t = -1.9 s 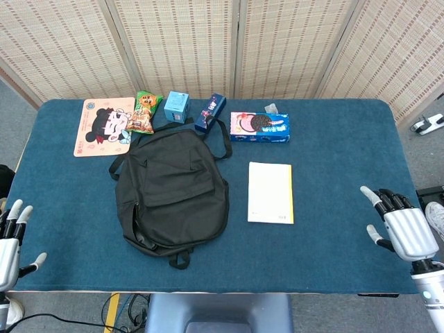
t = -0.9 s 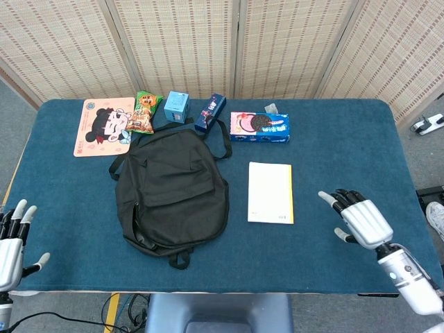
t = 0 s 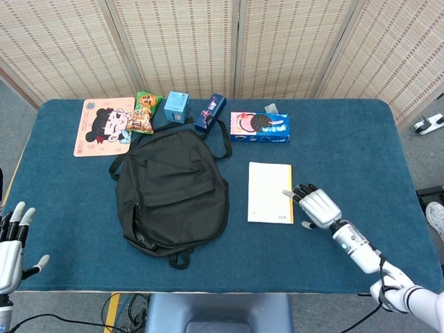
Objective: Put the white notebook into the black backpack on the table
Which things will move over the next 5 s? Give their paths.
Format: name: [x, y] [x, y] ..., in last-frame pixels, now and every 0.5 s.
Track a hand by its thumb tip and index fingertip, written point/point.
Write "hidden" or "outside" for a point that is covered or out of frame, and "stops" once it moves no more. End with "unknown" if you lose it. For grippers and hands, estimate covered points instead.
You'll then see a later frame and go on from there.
white notebook: [271, 193] [271, 193] [269, 192] [268, 191] [264, 187] [258, 176] [255, 169] [253, 166] [253, 164] [258, 164] [270, 159]
left robot hand: [47, 257]/[34, 209] [47, 257]/[33, 210] [46, 258]/[32, 211] [46, 259]/[31, 211] [45, 259]/[30, 212] [46, 259]/[30, 213] [46, 258]/[31, 211] [47, 256]/[32, 209] [46, 253]/[30, 206] [62, 237]/[53, 188] [102, 229]/[106, 186]
right robot hand: [302, 223]/[283, 191] [296, 222]/[275, 192] [292, 221]/[271, 193] [288, 220]/[266, 193] [279, 217]/[260, 194] [267, 205]/[253, 187] [261, 194]/[250, 179] [257, 189]/[251, 176] [256, 186]/[254, 177] [264, 179]/[262, 170] [284, 167]/[282, 157]

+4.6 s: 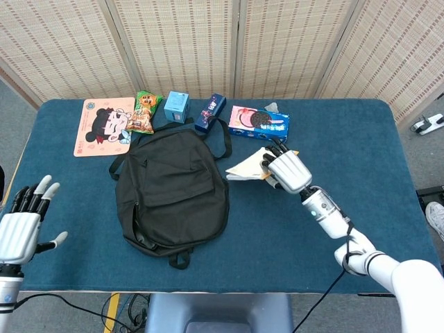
white notebook: [259, 164] [273, 157] [286, 152] [293, 152] [293, 154] [296, 154] [292, 155] [267, 170] [215, 200] [171, 221] [163, 224]
left robot hand: [66, 233]/[58, 184] [111, 227]/[119, 187] [144, 227]/[163, 192] [152, 237]/[175, 202] [153, 241]/[176, 207] [163, 230]/[177, 205] [166, 207]/[172, 192] [161, 181]/[163, 166] [154, 164]/[148, 148] [149, 159]/[141, 144] [145, 160]/[136, 145]
right robot hand: [266, 178]/[264, 169] [289, 165]/[287, 155] [307, 156]/[306, 146] [314, 157]/[314, 147] [315, 158]/[315, 149] [317, 159]/[318, 150] [314, 161]/[314, 152] [292, 178]/[291, 169] [242, 206]/[238, 197] [194, 219]/[188, 210] [181, 221]/[174, 213]

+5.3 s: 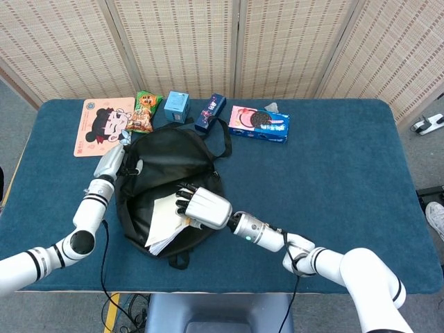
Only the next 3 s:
white notebook: [170, 220] [170, 210] [169, 206] [171, 204] [174, 205] hidden hidden
left robot hand: [142, 161]/[133, 146] [141, 164]/[133, 148] [142, 166]/[133, 151] [139, 170]/[132, 155] [138, 180]/[138, 163] [125, 191]/[128, 171] [93, 203]/[95, 180]
right robot hand: [187, 221]/[178, 213] [192, 214]/[181, 205] [190, 208]/[179, 197] [195, 205]/[182, 192] [213, 203]/[192, 183] [264, 213]/[237, 184] [311, 215]/[295, 182]

